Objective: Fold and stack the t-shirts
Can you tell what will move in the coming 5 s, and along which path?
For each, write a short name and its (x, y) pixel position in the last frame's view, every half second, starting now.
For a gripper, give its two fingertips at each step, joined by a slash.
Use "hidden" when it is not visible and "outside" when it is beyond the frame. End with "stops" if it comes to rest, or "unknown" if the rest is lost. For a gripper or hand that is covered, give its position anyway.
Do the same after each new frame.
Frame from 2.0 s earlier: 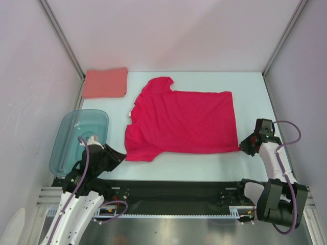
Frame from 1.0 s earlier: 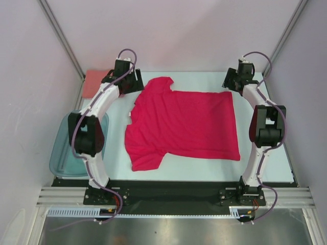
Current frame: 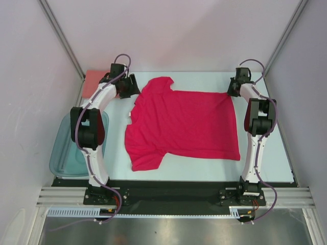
crimson t-shirt: (180, 124) (188, 119) (191, 119) (191, 119) (190, 119) (185, 120) stops
robot's left gripper: (130, 96)/(140, 93) (131, 104)/(138, 101) (131, 121)/(136, 119) (135, 124)/(139, 122) (137, 122)/(137, 122) (124, 120)/(124, 120) (123, 120)/(123, 120) (123, 120)/(123, 120) (122, 122)/(122, 122) (112, 127)/(123, 119) (121, 146)/(129, 141)
robot's right gripper: (230, 95)/(230, 95) (245, 94)/(245, 94) (242, 93)/(252, 97) (244, 93)/(257, 99) (247, 133)/(257, 143) (245, 147)/(249, 154) (238, 156)/(240, 159) (236, 155)/(239, 159) (245, 159)/(245, 159) (243, 156)/(246, 160) (211, 138)/(221, 142)

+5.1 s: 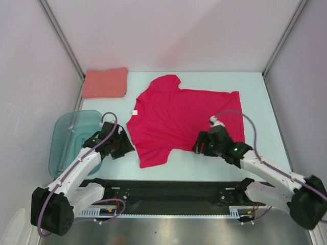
robot's left gripper: (124, 154)/(133, 149) (134, 167)/(142, 164) (138, 164)/(142, 161) (141, 162)/(141, 162) (139, 171)/(139, 171) (136, 175)/(136, 175) (129, 177)/(139, 171) (135, 174)/(142, 170) (141, 175)/(143, 174) (144, 173)/(144, 173) (146, 169)/(146, 169)
robot's right gripper: (192, 149)/(203, 150) (165, 164)/(172, 163) (162, 162)/(168, 161) (163, 164)/(163, 164) (166, 169)/(166, 169) (164, 174)/(165, 174) (201, 147)/(211, 153) (229, 151)/(237, 163) (240, 153)/(245, 164) (241, 157)/(244, 163) (242, 158)/(243, 161)

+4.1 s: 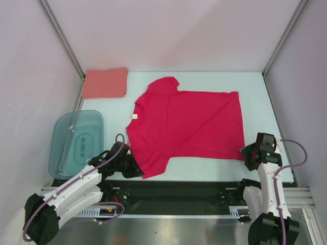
crimson t-shirt: (183, 126) (183, 125) (183, 125) (183, 125) (184, 125) (185, 124) (186, 119) (186, 114) stops
robot's left gripper: (143, 174)/(143, 174) (144, 173)/(144, 173) (146, 168)/(146, 168) (145, 169)/(145, 169) (145, 166)/(145, 166) (145, 164)/(145, 164) (147, 137)/(147, 137) (144, 118)/(144, 118) (144, 114)/(144, 114) (145, 110)/(145, 110) (144, 108)/(144, 108)
robot's right gripper: (241, 154)/(246, 163) (241, 156)/(244, 162) (241, 159)/(243, 162) (240, 155)/(244, 162) (242, 157)/(242, 157) (243, 161)/(243, 161) (246, 148)/(246, 148) (245, 140)/(245, 140) (242, 132)/(242, 132) (241, 130)/(241, 130) (242, 128)/(242, 128)

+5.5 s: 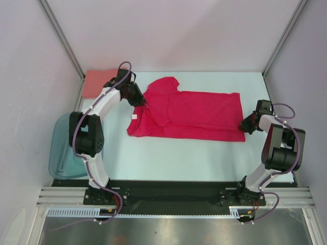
robot's left gripper: (144, 104)/(147, 103) (125, 113)/(136, 109) (126, 127)/(137, 126) (132, 132)/(135, 131) (124, 129)/(132, 128) (126, 129)/(135, 128) (125, 136)/(135, 135) (128, 136)/(131, 135) (129, 134)/(129, 134) (124, 140)/(131, 138) (134, 113)/(142, 111)
robot's right gripper: (240, 128)/(240, 128) (234, 116)/(239, 121) (209, 126)/(216, 129) (229, 128)/(234, 132) (240, 136)/(246, 142) (240, 138)/(246, 145) (241, 138)/(246, 145) (241, 138)/(244, 142) (246, 144)/(246, 144) (249, 145)/(252, 150) (225, 120)/(235, 126)

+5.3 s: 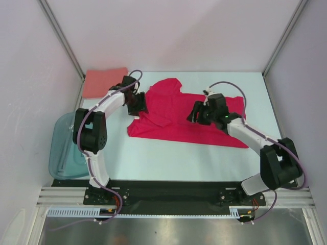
robot's left gripper: (139, 115)/(148, 113) (141, 113)/(148, 111) (144, 112)/(148, 111) (146, 113)/(146, 113) (147, 109)/(147, 109) (148, 109)/(148, 109) (151, 106)/(151, 106) (154, 98)/(154, 98) (155, 98)/(155, 98) (156, 97)/(156, 97) (141, 99)/(150, 97)
robot's right gripper: (188, 119)/(196, 120) (169, 124)/(175, 125) (162, 123)/(170, 124) (160, 125)/(168, 126) (161, 128)/(168, 129) (161, 126)/(165, 127) (166, 124)/(166, 124) (167, 121)/(167, 121) (170, 120)/(170, 120) (171, 118)/(171, 118) (177, 116)/(181, 118)

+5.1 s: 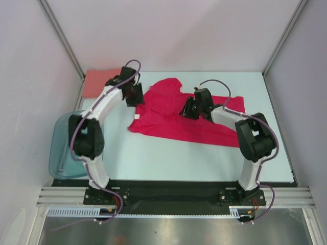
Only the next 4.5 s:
robot's left gripper: (138, 106)/(144, 105) (140, 128)/(141, 128) (134, 128)/(135, 128) (138, 126)/(141, 126) (136, 126)/(139, 126) (134, 129)/(137, 128) (133, 129)/(136, 128) (130, 126)/(136, 124) (145, 108)/(149, 107) (152, 105)/(157, 103)
robot's right gripper: (179, 115)/(184, 116) (197, 125)/(201, 127) (224, 132)/(229, 135) (238, 129)/(244, 134) (238, 130)/(242, 134) (241, 132)/(242, 133) (244, 131)/(244, 131) (242, 123)/(249, 131) (189, 109)/(198, 112) (174, 113)/(182, 114)

